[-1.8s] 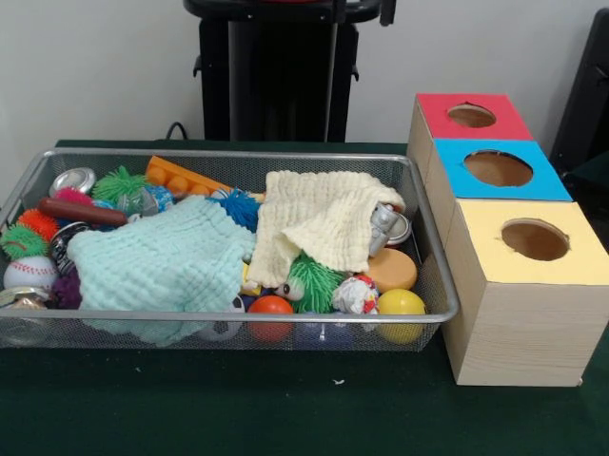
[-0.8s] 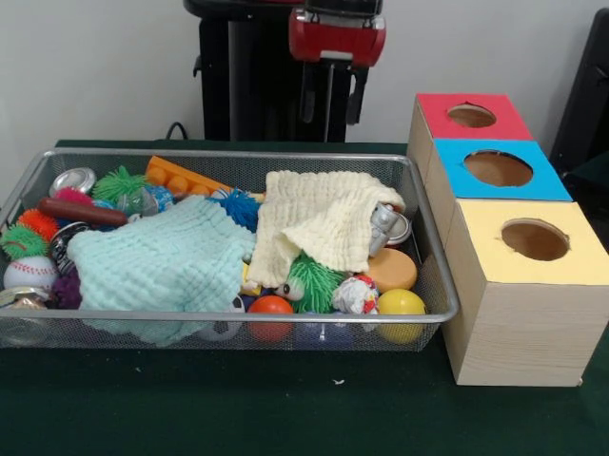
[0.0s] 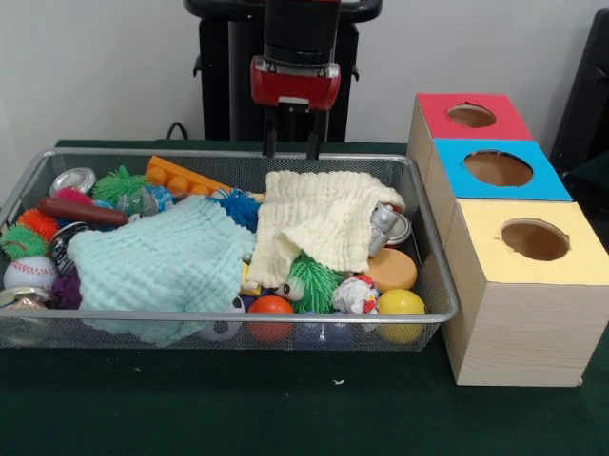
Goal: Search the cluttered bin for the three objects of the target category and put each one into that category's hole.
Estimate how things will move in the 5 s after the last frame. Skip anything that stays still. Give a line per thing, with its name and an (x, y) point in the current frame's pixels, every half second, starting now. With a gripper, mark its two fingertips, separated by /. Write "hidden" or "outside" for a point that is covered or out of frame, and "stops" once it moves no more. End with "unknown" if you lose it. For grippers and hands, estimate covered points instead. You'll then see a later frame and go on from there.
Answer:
cream cloth: (318, 222) (318, 222) (318, 222) (318, 222) (322, 221) (320, 220) (317, 220) (311, 218) (295, 214) (249, 206) (229, 192)
gripper: (302, 157)/(270, 155) (302, 169)/(271, 167) (298, 174)/(266, 173) (310, 191)/(279, 190) (341, 211)/(312, 211) (333, 232)/(304, 231) (311, 235)/(311, 235) (298, 225)/(298, 225) (249, 186)/(249, 186) (198, 160)/(198, 160) (177, 145)/(177, 145)

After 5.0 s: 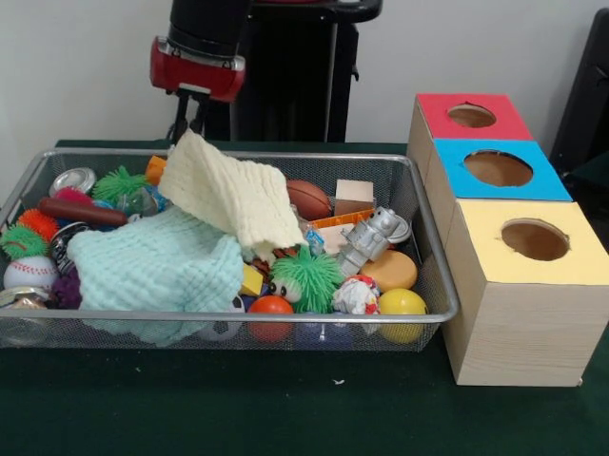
cream cloth: (232, 193) (193, 181) (150, 174) (158, 176) (196, 182) (236, 184) (263, 183) (291, 177) (335, 168) (379, 157) (388, 162)
gripper: (178, 145)/(178, 145) (134, 139)/(134, 139) (95, 132)/(95, 132) (102, 132)/(102, 132) (159, 146)/(159, 146) (220, 146)/(220, 146) (271, 141)/(271, 141) (315, 137)/(315, 137) (365, 123)/(365, 123) (409, 102)/(409, 102) (426, 93)/(424, 93)

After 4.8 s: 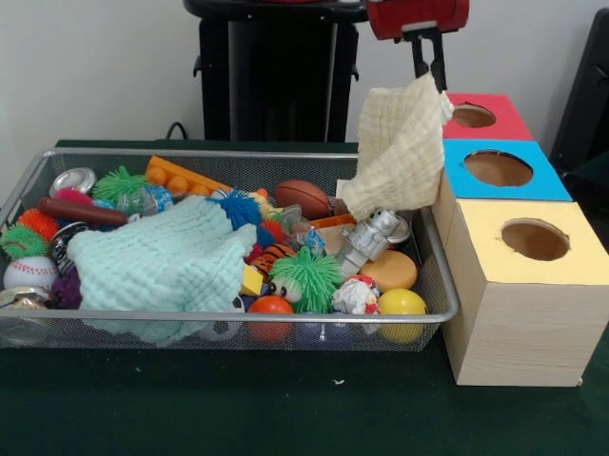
cream cloth: (399, 149) (364, 193) stops
gripper: (426, 93)/(426, 93) (428, 97)/(393, 101) (387, 110)/(353, 111) (332, 122)/(296, 121) (279, 145)/(243, 143) (261, 167)/(228, 167) (268, 171)/(237, 171) (268, 172)/(238, 172) (265, 184)/(236, 184) (266, 201)/(237, 201) (269, 203)/(241, 203)

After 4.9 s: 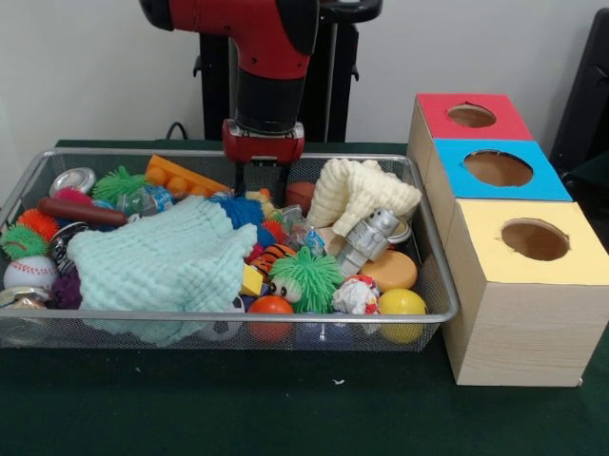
cream cloth: (363, 195) (363, 195) (363, 195) (363, 195) (363, 195) (363, 195) (363, 195) (363, 195) (364, 195) (371, 195) (377, 193)
yellow plush duck: (262, 204) (263, 204) (267, 208) (267, 210) (267, 205) (258, 187) (267, 179) (294, 169) (325, 160) (357, 145) (377, 136)
blue spiky ball: (237, 216) (238, 216) (240, 212) (238, 213) (235, 213) (234, 210) (242, 205) (266, 200) (293, 192) (326, 182) (343, 172)
gripper: (268, 202)/(240, 203) (270, 204)/(242, 205) (263, 208)/(257, 209) (258, 210)/(258, 210) (256, 204)/(256, 204) (247, 186)/(247, 186) (257, 177)/(257, 177) (285, 168)/(285, 168) (320, 158)/(320, 158) (346, 146)/(346, 146) (366, 139)/(366, 139)

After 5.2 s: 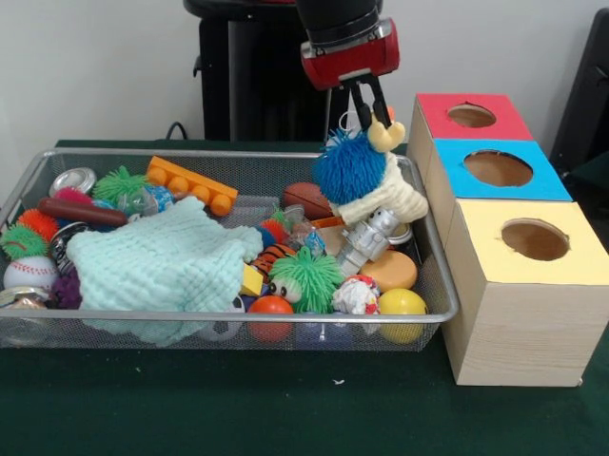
cream cloth: (379, 193) (379, 192) (378, 196) (378, 196) (378, 195) (378, 192) (378, 189) (372, 190) (364, 194) (361, 199) (362, 199)
yellow plush duck: (384, 132) (396, 122) (411, 111) (425, 108) (438, 105) (453, 104) (467, 103) (468, 103) (461, 109) (449, 119) (446, 119)
blue spiky ball: (349, 168) (363, 158) (378, 149) (392, 146) (403, 143) (414, 139) (422, 131) (422, 126) (410, 142) (391, 176) (392, 178)
gripper: (368, 137)/(368, 137) (382, 123)/(382, 123) (394, 112)/(394, 112) (410, 108)/(410, 108) (422, 105)/(422, 105) (438, 104)/(438, 104) (452, 103)/(452, 103) (456, 101)/(456, 101) (451, 103)/(450, 103) (458, 100)/(426, 106) (458, 98)/(426, 104)

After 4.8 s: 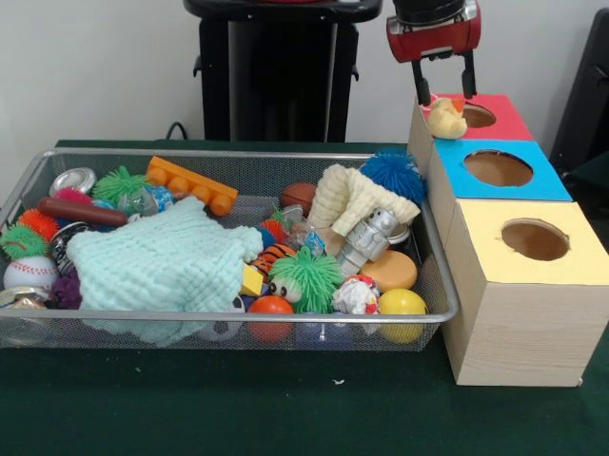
yellow plush duck: (446, 119) (446, 119) (445, 120) (444, 120) (444, 121) (443, 122) (443, 122) (443, 117) (459, 108) (474, 103) (479, 105)
gripper: (459, 98)/(426, 104) (458, 98)/(426, 104) (448, 103)/(416, 108) (450, 110)/(418, 114) (443, 114)/(429, 116) (436, 115)/(436, 115) (437, 114)/(437, 114) (437, 110)/(437, 110) (446, 98)/(446, 98) (469, 89)/(469, 89) (477, 92)/(477, 92)

